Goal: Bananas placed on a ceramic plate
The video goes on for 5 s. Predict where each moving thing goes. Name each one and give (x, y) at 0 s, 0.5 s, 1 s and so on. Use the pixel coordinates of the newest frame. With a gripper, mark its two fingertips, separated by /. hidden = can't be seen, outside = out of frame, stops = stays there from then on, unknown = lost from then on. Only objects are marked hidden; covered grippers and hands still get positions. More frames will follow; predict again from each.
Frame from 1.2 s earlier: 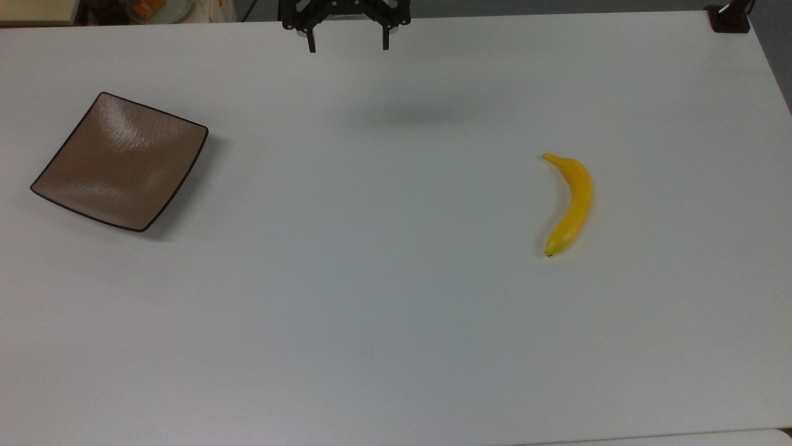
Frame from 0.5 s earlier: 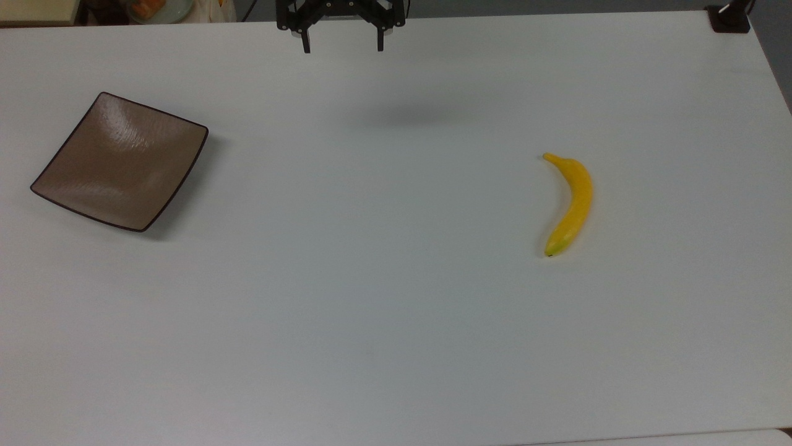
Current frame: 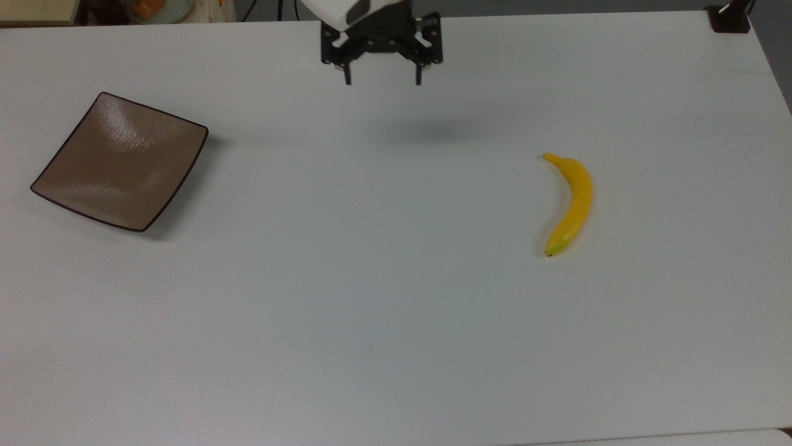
yellow banana: (578, 202) (578, 202) (578, 202) (579, 202) (579, 206) (552, 203) (487, 183) (383, 172) (289, 170) (225, 167) (144, 175)
gripper: (349, 79)/(412, 79) (461, 130)/(523, 133) (548, 185)/(606, 184) (564, 195)/(617, 194) (572, 205)/(590, 205) (553, 197)/(572, 196) (485, 176)/(504, 173) (376, 165)/(395, 162) (279, 162)/(299, 158) (214, 163)/(236, 160) (140, 171)/(164, 168)

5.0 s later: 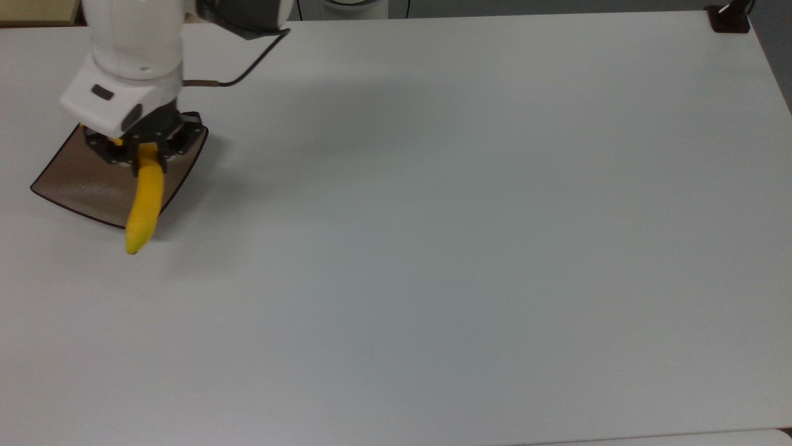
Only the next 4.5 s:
yellow banana: (144, 175) (109, 163) (107, 157) (121, 156) stops
gripper: (139, 171)/(163, 168) (100, 159)/(122, 153) (85, 155)/(117, 143) (76, 159)/(135, 137) (170, 154)/(233, 146) (246, 112)/(311, 107) (325, 56)/(394, 51) (329, 71)/(396, 68) (311, 75)/(375, 77) (321, 76)/(385, 76)

